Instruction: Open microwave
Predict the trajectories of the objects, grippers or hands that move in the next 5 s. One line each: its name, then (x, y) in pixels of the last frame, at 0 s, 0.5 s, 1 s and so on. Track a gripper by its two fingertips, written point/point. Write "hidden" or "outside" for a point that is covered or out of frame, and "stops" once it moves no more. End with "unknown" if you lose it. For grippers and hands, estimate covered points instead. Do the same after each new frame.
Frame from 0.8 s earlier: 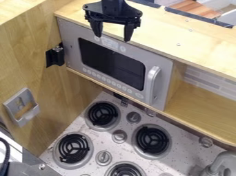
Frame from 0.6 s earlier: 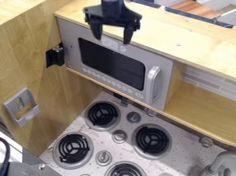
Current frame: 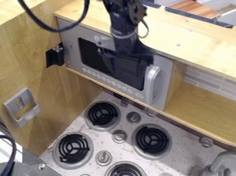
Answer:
gray microwave door: (114, 65) (114, 65) (114, 65) (114, 65) (111, 68) (108, 72) (103, 77) stops
black robot gripper: (112, 72)/(139, 78) (130, 82)/(157, 91) (138, 82)/(161, 93) (142, 83)/(155, 90) (135, 90)/(145, 95) (123, 99)/(134, 105) (100, 113)/(118, 121) (100, 108)/(124, 118) (114, 96)/(139, 107) (128, 85)/(153, 96) (142, 74)/(168, 86)

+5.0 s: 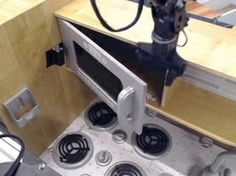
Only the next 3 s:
gray microwave door: (104, 76) (89, 85) (75, 93) (59, 99) (47, 101) stops
black robot gripper: (142, 74)/(168, 86) (117, 83)/(143, 92) (92, 92)/(119, 99) (69, 96)/(97, 100) (55, 95)/(83, 98) stops

